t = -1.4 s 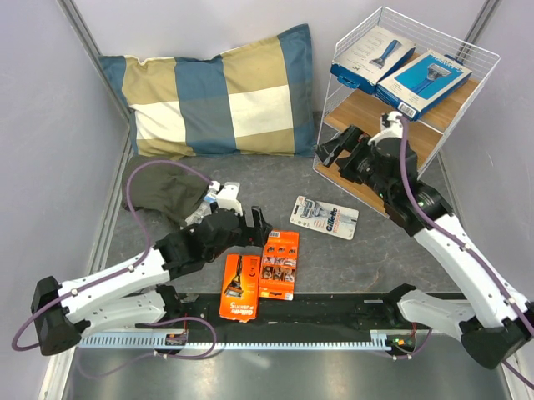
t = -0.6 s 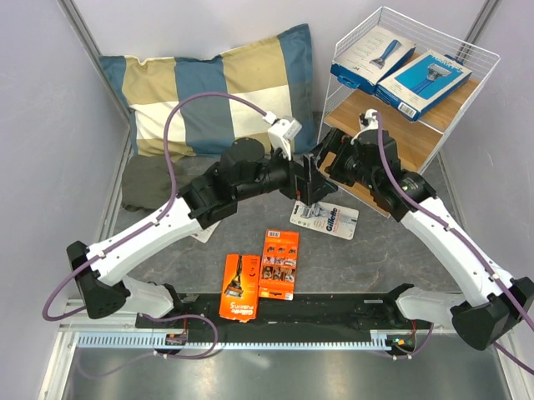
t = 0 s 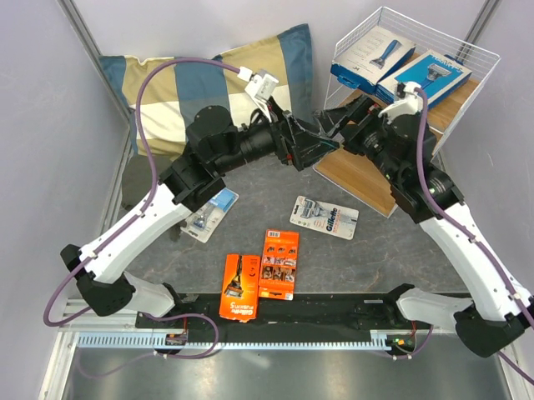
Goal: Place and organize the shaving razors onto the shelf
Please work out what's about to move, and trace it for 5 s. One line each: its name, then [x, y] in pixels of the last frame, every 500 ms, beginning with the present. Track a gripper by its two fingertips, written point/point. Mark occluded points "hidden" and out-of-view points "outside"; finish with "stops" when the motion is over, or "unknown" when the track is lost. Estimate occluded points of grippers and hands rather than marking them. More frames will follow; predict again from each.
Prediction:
robot's left gripper: [320, 128]/[338, 142] [306, 114]/[321, 134] [258, 133]/[260, 166] [254, 134]/[261, 172] [329, 136]/[333, 162] [276, 152]/[274, 189] [274, 172]/[297, 185] [260, 200]/[285, 205] [261, 218]/[283, 219] [248, 215]/[267, 210] [245, 212]/[262, 205]
robot's right gripper: [321, 113]/[342, 125] [372, 105]/[388, 114] [473, 136]/[475, 131] [433, 128]/[451, 124] [345, 122]/[361, 109] [389, 142]/[400, 121] [319, 158]/[340, 152] [302, 196]/[324, 195] [304, 215]/[329, 209] [305, 225]/[328, 215] [298, 207]/[315, 202]

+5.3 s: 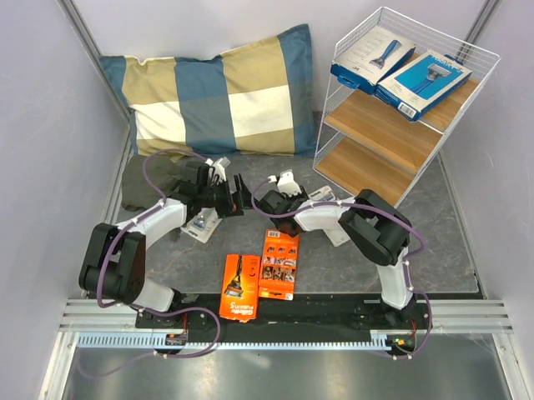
white and blue razor blister pack: [330, 216] [335, 227] [316, 227] [295, 224] [280, 226] [276, 226] [275, 230] [276, 230] [297, 220] [323, 208] [338, 199]
robot's left gripper: [243, 212]/[260, 206] [242, 211]/[258, 205] [247, 206]/[260, 205] [257, 203]/[263, 210] [268, 219]/[268, 223] [270, 227]/[270, 227] [269, 230]/[268, 231] [270, 231]/[269, 232] [272, 210]/[271, 225] [275, 201]/[275, 213] [296, 217]/[294, 221]
robot's right gripper: [311, 204]/[315, 203] [317, 206]/[317, 206] [308, 193]/[308, 193] [298, 194]/[298, 194] [281, 200]/[281, 200] [277, 199]/[279, 199] [271, 213]/[282, 203] [265, 226]/[267, 223] [283, 209]/[284, 208] [325, 195]/[326, 195] [340, 186]/[340, 186]

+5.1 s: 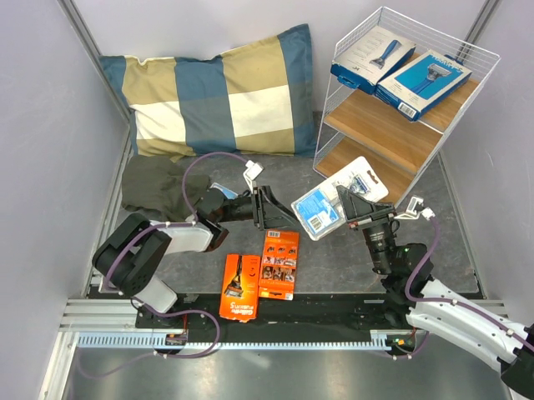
white and blue razor blister pack: [340, 198] [342, 198] [343, 198] [338, 186] [333, 164] [350, 140] [361, 126] [367, 115] [365, 111] stops
robot's left gripper: [299, 218]/[297, 222] [313, 221]/[310, 227] [316, 224]/[315, 224] [313, 213]/[313, 213] [310, 192]/[310, 193] [330, 165]/[330, 165] [347, 144]/[347, 144] [354, 129]/[354, 129] [351, 127]/[352, 127] [350, 129]/[351, 128] [349, 131]/[353, 126]
robot's right gripper: [340, 186]/[341, 186] [341, 186]/[342, 186] [343, 185]/[346, 186] [345, 192]/[351, 193] [341, 200]/[354, 202] [343, 209]/[356, 212] [343, 215]/[357, 220] [343, 219]/[357, 225] stops

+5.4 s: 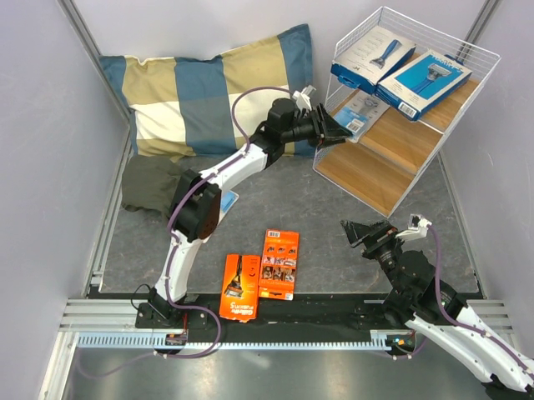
white and blue razor blister pack: [209, 212] [209, 212] [209, 212] [209, 212] [209, 212] [209, 212] [210, 212] [212, 211] [218, 208] [218, 207] [228, 205]
robot's left gripper: [345, 140]/[352, 135] [342, 145]/[353, 138] [329, 147]/[343, 144] [278, 158]/[298, 158] [230, 183]/[252, 180] [200, 206]/[218, 199] [201, 213]/[215, 206] [204, 211]/[214, 207] [216, 206]/[218, 206] [216, 206]/[218, 206] [227, 203]/[229, 203]
robot's right gripper: [343, 221]/[358, 228] [343, 221]/[358, 228] [343, 221]/[358, 228] [343, 222]/[358, 229] [340, 225]/[356, 232] [336, 228]/[352, 234] [335, 228]/[350, 235] stops

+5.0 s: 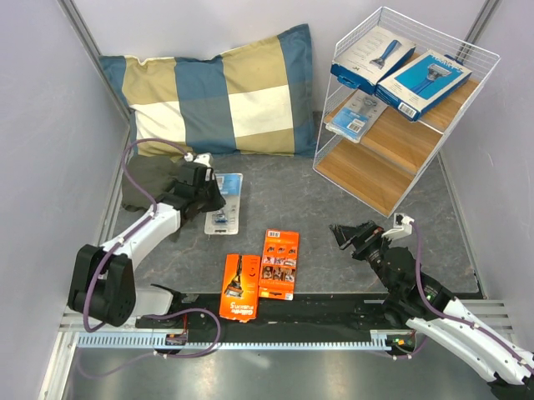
white and blue razor blister pack: [224, 204] [269, 219] [299, 236] [308, 247] [311, 247] [310, 248] [310, 232] [312, 204] [314, 192] [314, 191] [317, 187]
robot's left gripper: [222, 202]/[223, 202] [271, 214]/[272, 215] [300, 236]/[301, 237] [307, 245]/[308, 246] [292, 226]/[314, 246] [272, 210]/[297, 225] [264, 212]/[280, 215] [268, 204]/[274, 205] [281, 216]/[282, 215] [289, 214]/[289, 215] [294, 208]/[293, 210]
robot's right gripper: [332, 225]/[348, 232] [326, 227]/[342, 232] [322, 228]/[336, 234] [323, 231]/[327, 233] [323, 231]/[324, 232] [322, 231]/[323, 231] [316, 219]/[318, 220] [322, 184]/[323, 184] [331, 178]/[332, 178] [331, 178]/[332, 178] [335, 175]/[336, 175]

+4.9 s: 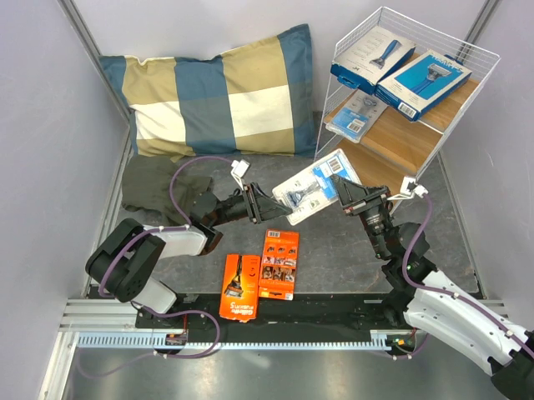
white and blue razor blister pack: [317, 187] [314, 190] [315, 193] [314, 191] [321, 181] [346, 152] [360, 149] [374, 149] [386, 146] [392, 138] [395, 132]
robot's left gripper: [292, 209]/[292, 210] [297, 208]/[297, 209] [298, 211]/[298, 212] [298, 209]/[298, 209] [306, 198]/[306, 199] [329, 172]/[328, 172] [342, 171]/[343, 170] [362, 169]/[363, 167] [376, 162]/[377, 161] [385, 151]/[387, 149] [386, 153]/[394, 148]
robot's right gripper: [334, 175]/[335, 176] [331, 178]/[332, 178] [335, 181]/[336, 181] [338, 182]/[346, 185] [365, 176]/[379, 181] [377, 177]/[395, 183] [392, 180]/[410, 187] [398, 181]/[417, 188] [401, 180]/[420, 186] [407, 183]/[426, 189] [411, 187]/[431, 192]

